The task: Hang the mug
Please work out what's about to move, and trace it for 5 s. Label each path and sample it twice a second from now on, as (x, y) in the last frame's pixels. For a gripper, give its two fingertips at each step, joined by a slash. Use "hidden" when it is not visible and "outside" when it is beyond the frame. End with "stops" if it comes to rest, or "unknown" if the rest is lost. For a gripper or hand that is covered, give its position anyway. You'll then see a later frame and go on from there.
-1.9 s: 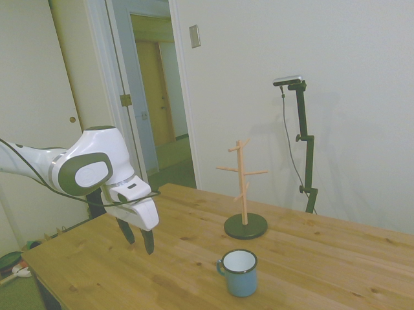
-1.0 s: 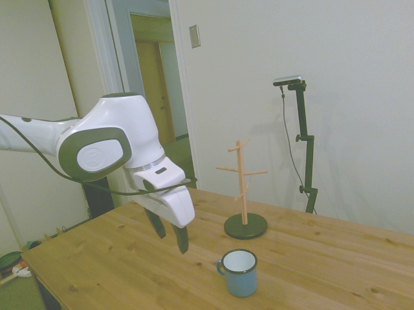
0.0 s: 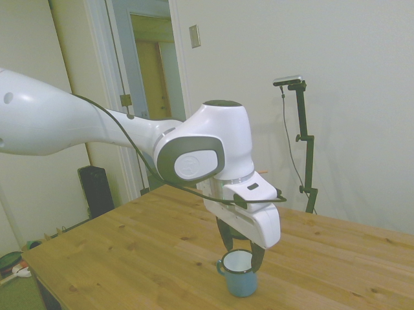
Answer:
blue enamel mug: (239, 273) (239, 273) (239, 273) (239, 273) (236, 263) (226, 238) (217, 214) (224, 178) (235, 152) (243, 148) (241, 148)
gripper: (255, 269)/(231, 249) (262, 282)/(238, 262) (267, 291)/(243, 272) (266, 285)/(246, 269) (257, 272)/(246, 264) (252, 271)/(251, 270) (235, 224)/(235, 224) (228, 165)/(228, 165) (251, 146)/(251, 146) (259, 143)/(259, 143) (253, 142)/(253, 142)

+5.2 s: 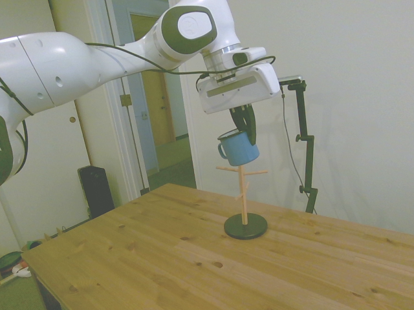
blue enamel mug: (239, 147) (235, 148) (235, 149) (234, 148) (233, 147) (233, 148) (238, 149) (242, 150) (244, 150) stops
gripper: (250, 142)/(250, 142) (246, 143)/(246, 143) (246, 145)/(246, 145) (247, 144)/(247, 144) (244, 143)/(244, 143) (243, 143)/(243, 143) (249, 145)/(249, 145) (252, 145)/(252, 145) (253, 147)/(253, 147) (257, 148)/(257, 148) (258, 149)/(258, 149)

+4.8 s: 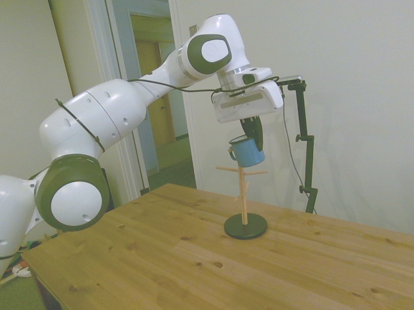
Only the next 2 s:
blue enamel mug: (247, 150) (246, 152) (226, 162) (235, 167) (239, 167)
gripper: (258, 148)/(258, 148) (258, 150)/(258, 150) (261, 151)/(257, 151) (268, 148)/(252, 149) (284, 135)/(264, 137)

